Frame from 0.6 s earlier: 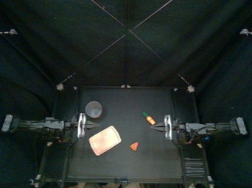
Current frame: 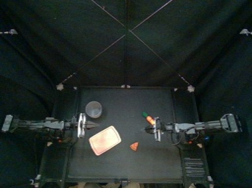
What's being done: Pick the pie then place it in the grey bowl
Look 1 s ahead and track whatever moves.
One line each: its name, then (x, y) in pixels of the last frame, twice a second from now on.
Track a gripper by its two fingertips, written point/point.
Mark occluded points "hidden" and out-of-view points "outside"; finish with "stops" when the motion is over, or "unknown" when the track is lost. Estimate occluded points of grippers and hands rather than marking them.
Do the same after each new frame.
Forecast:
right gripper: (141, 129)/(141, 130) (137, 126)/(138, 138) (131, 136)/(134, 147)

